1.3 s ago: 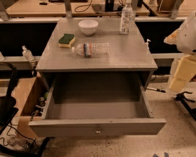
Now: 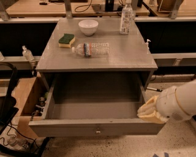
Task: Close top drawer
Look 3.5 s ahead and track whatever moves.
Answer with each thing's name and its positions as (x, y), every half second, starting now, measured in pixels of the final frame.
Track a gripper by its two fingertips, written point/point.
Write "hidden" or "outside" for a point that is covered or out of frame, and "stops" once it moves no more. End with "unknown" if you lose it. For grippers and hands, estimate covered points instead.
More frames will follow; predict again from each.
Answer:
grey top drawer: (98, 104) (98, 104) (98, 104) (98, 102) (98, 96) (98, 91) (98, 86) (97, 82)
robot gripper: (138, 111)/(138, 115) (131, 121)/(131, 125) (125, 131)/(124, 134) (119, 135)/(119, 139) (117, 129)/(117, 132) (114, 123)/(114, 126) (113, 115)/(113, 118) (112, 105)/(113, 108)

